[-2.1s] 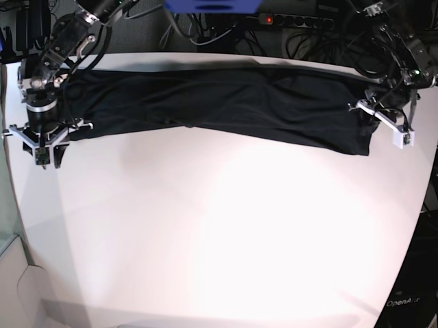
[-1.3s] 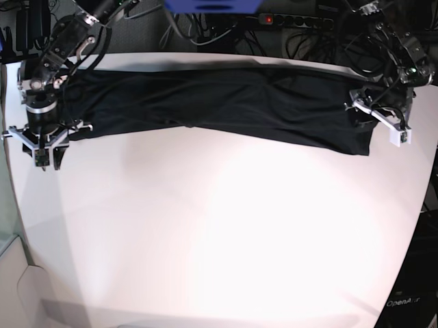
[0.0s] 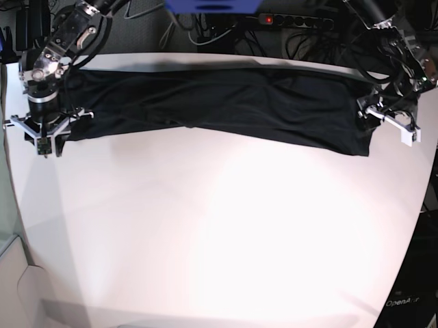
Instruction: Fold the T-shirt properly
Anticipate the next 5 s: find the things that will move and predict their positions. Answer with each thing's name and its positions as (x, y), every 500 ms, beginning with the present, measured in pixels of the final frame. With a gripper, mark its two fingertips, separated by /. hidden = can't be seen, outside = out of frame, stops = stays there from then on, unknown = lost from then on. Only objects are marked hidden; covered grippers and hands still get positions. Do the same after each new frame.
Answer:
black T-shirt: (221, 106) (219, 106) (211, 105) (195, 104) (181, 103) (171, 104) (169, 104) stops
robot's left gripper: (382, 117)/(360, 126) (357, 128)/(352, 129) (343, 126)/(339, 127) (296, 151)/(292, 151) (247, 137)/(243, 135) (208, 128)/(205, 126) (197, 124)/(193, 121) (183, 126)/(180, 124) (179, 132)/(175, 130) (174, 144)/(148, 124) (200, 135)/(199, 135)

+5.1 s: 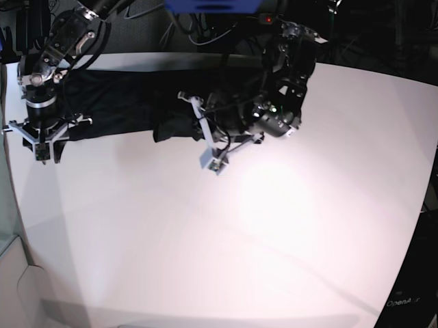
black T-shirt: (168, 104) (168, 104) (168, 104) (168, 104) (168, 103) (168, 102) (168, 102) (166, 111) (179, 124) (189, 134) (189, 134)
robot's left gripper: (201, 132)/(200, 132) (220, 141)/(220, 141) (243, 148)/(243, 148) (184, 118)/(184, 118) (226, 134)/(225, 134) (180, 86)/(180, 85) (240, 126)/(240, 126) (243, 135)/(243, 135) (281, 143)/(281, 143) stops
robot's right gripper: (45, 159)/(34, 159) (45, 160)/(34, 160) (45, 160)/(34, 160) (45, 160)/(35, 160) (45, 160)/(35, 160) (45, 161)/(34, 161) (43, 167)/(32, 167) (39, 165)/(28, 164) (32, 143)/(22, 141) (41, 133)/(30, 130) (63, 139)/(46, 133)

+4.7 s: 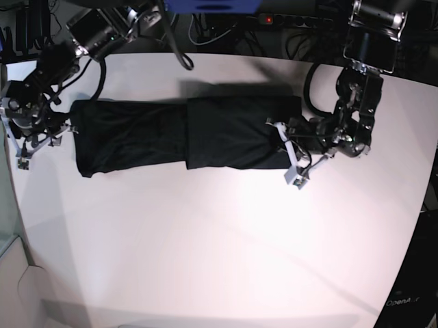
black T-shirt: (189, 134) (189, 134) (189, 134) (189, 134) (189, 134) (192, 134) (197, 135) (213, 136) (236, 137) (244, 137) (245, 137)
robot's left gripper: (284, 145)/(283, 144) (283, 144)/(283, 144) (283, 144)/(283, 144) (283, 144)/(283, 144) (283, 145)/(283, 145) (283, 144)/(283, 144) (280, 145)/(280, 145) (280, 147)/(279, 146) (276, 147)/(276, 147) (281, 154)/(281, 154) (335, 125)/(335, 125)
robot's right gripper: (46, 138)/(28, 133) (65, 143)/(48, 138) (79, 148)/(62, 142) (81, 139)/(64, 134) (82, 146)/(80, 145) (77, 144)/(75, 144) (83, 163)/(81, 163) (137, 176)/(135, 176) (212, 189)/(210, 190) (227, 181)/(226, 182) (227, 183)/(226, 184)

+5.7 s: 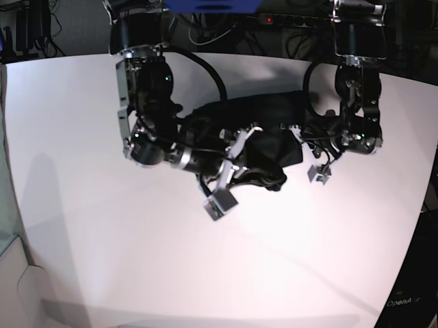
black T-shirt: (247, 137) (250, 136) (251, 135) (249, 134) (248, 133) (248, 132) (248, 131) (248, 132) (248, 135) (250, 140) (265, 137)
robot's left gripper: (301, 139)/(301, 139) (308, 138)/(308, 138) (347, 141)/(347, 141) (398, 121)/(398, 121) (396, 121)/(396, 121) (392, 102)/(391, 102) (365, 146)/(365, 146) (306, 160)/(306, 160) (306, 151)/(306, 151) (307, 164)/(307, 164) (307, 165)/(307, 165)
robot's right gripper: (259, 191)/(258, 192) (291, 198)/(289, 199) (291, 195)/(289, 196) (287, 182)/(286, 183) (312, 156)/(302, 163) (259, 182)/(248, 188) (235, 166)/(229, 169) (208, 187)/(202, 190) (186, 185)/(180, 188) (173, 170)/(168, 171) (220, 158)/(216, 160)

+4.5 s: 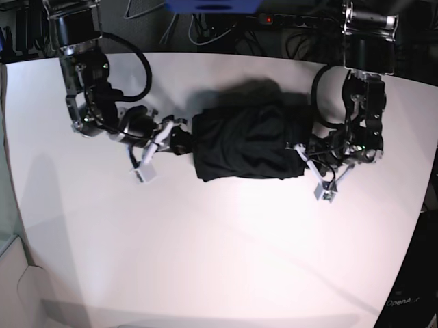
black T-shirt: (250, 140) (265, 137) (263, 137) (261, 137) (243, 138) (226, 140) (211, 142) (211, 144) stops
robot's left gripper: (307, 164)/(307, 164) (307, 165)/(307, 165) (329, 161)/(329, 161) (336, 161)/(336, 161) (350, 135)/(350, 135) (256, 197)/(256, 197) (325, 207)/(325, 207) (292, 149)/(292, 149) (260, 224)/(259, 224) (320, 186)/(320, 186) (353, 121)/(352, 121)
robot's right gripper: (173, 170)/(168, 171) (220, 158)/(216, 160) (203, 166)/(198, 168) (191, 168)/(186, 169) (162, 168)/(157, 169) (149, 145)/(144, 146) (111, 149)/(106, 149) (113, 161)/(108, 161) (160, 120)/(157, 121) (108, 131)/(104, 131) (50, 84)/(49, 84)

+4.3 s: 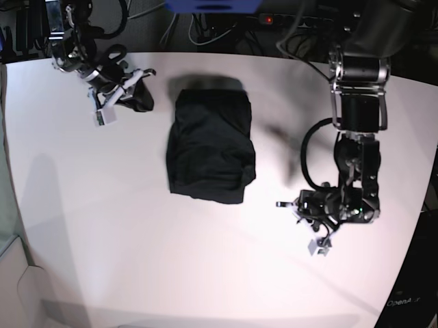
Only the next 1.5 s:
robot's left gripper: (293, 217)/(292, 217) (344, 144)/(344, 144) (345, 64)/(344, 64) (295, 17)/(295, 17)
robot's right gripper: (135, 125)/(132, 125) (74, 116)/(71, 116) (49, 38)/(48, 37) (107, 3)/(106, 3)

